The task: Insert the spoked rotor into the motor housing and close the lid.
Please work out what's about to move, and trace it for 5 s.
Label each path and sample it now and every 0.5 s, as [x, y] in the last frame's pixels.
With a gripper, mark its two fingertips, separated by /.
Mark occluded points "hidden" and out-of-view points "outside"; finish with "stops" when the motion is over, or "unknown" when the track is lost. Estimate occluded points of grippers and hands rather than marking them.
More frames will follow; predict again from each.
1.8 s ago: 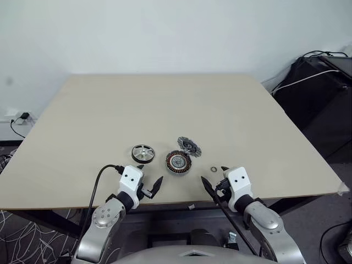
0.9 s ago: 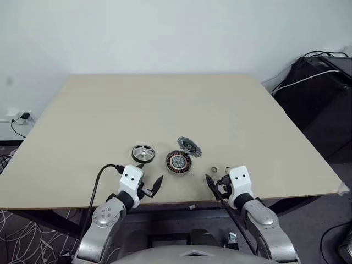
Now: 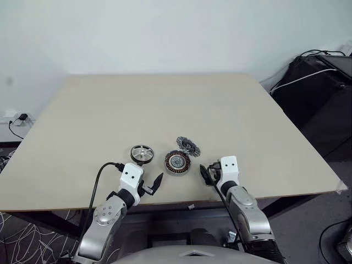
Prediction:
small metal ring: hidden hidden [184, 159] [179, 160] [176, 161] [175, 161] hidden hidden hidden hidden hidden
right gripper: [200, 164]/[218, 161] [210, 167]/[215, 166] [190, 162]/[194, 160] [178, 161]/[181, 158] [174, 161]/[178, 159] [173, 160]/[177, 159] [173, 160]/[177, 158] [173, 161]/[176, 159] [172, 159]/[176, 157] [172, 158]/[177, 155] [172, 157]/[177, 153]

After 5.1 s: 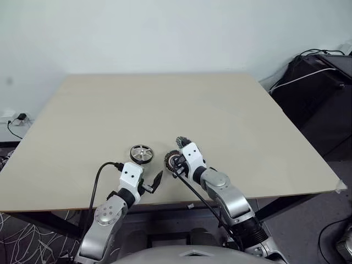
silver spoked rotor: [142, 154] [142, 154] [142, 154] [145, 153] [151, 151] [157, 148] [172, 157] [176, 159] [178, 159] stops
left gripper: [143, 161]/[163, 170] [143, 159]/[155, 162] [142, 156]/[148, 154] [143, 155]/[146, 152] [147, 156]/[150, 153] [151, 157]/[153, 153] [165, 163]/[168, 161] [169, 164]/[171, 161] [173, 163]/[176, 160] [171, 157]/[175, 155] [151, 157]/[158, 154]
right gripper: [174, 160]/[178, 157] [179, 159]/[182, 157] [183, 159]/[186, 157] [188, 161]/[191, 159] [194, 166]/[197, 164] [201, 171]/[203, 169] [202, 171]/[205, 170] [201, 171]/[204, 169] [202, 170]/[204, 168] [201, 169]/[204, 167] [195, 164]/[198, 162]

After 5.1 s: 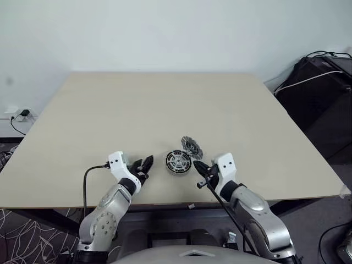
silver spoked rotor: [179, 161] [179, 161] [178, 161] [178, 161] [178, 161] [178, 161] [179, 161] [179, 161] [182, 160] [194, 159] [194, 163]
round motor housing: [179, 163] [179, 163] [178, 163] [178, 162] [178, 162] [178, 162] [179, 162] [179, 162] [181, 161] [192, 160] [193, 166]
grey motor lid: [192, 148] [191, 149] [191, 148] [190, 147] [191, 147] [191, 147] [191, 147] [190, 147] [195, 146] [214, 151] [213, 158]
left gripper: [142, 159]/[152, 155] [140, 162]/[147, 158] [144, 163]/[149, 160] [148, 162]/[152, 161] [150, 162]/[154, 161] stops
right gripper: [193, 162]/[196, 161] [180, 160]/[183, 158] [177, 160]/[180, 158] [177, 161]/[179, 159] [179, 162]/[181, 159] [179, 164]/[181, 161] [180, 166]/[183, 161] [181, 167]/[187, 156] [185, 168]/[192, 154] [189, 170]/[198, 154] [185, 172]/[192, 153]

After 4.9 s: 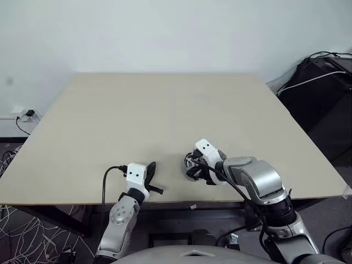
silver spoked rotor: [196, 163] [187, 162] [183, 164] [184, 163] [184, 163] [184, 163] [184, 163] hidden hidden hidden hidden
round motor housing: [194, 166] [186, 164] [183, 165] stops
grey motor lid: [216, 160] [204, 154] [200, 154] [200, 157] [200, 158] [195, 156] [187, 160] [183, 164] stops
right gripper: [186, 173]/[194, 154] [177, 168]/[184, 150] [152, 154]/[155, 150] [194, 135]/[201, 130] [219, 160]/[225, 156] [203, 157]/[207, 155] [186, 157]/[189, 155] [178, 157]/[182, 155] [177, 155]/[184, 148] [177, 163]/[186, 152] [177, 169]/[187, 155]

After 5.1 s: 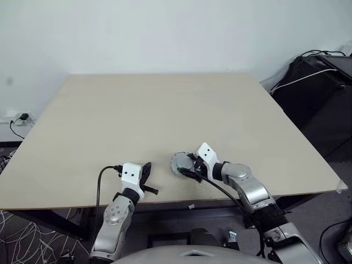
left gripper: [148, 163]/[151, 162] [148, 163]/[151, 162] [148, 163]/[151, 162] [148, 164]/[151, 163] [149, 164]/[152, 163] [149, 164]/[152, 163] [150, 164]/[153, 164] [150, 163]/[153, 162] [168, 149]/[172, 149] [173, 156]/[175, 157] [175, 156]/[178, 158]

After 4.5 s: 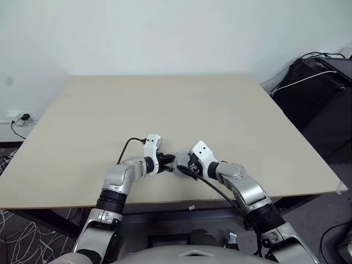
right gripper: [177, 166]/[188, 153] [179, 169]/[191, 155] [182, 172]/[195, 157] [189, 170]/[202, 157] [190, 166]/[197, 162] [191, 162]/[193, 165] [188, 164]/[191, 168] [182, 163]/[185, 167] [178, 166]/[181, 169] [184, 160]/[188, 165] [186, 162]/[190, 168]

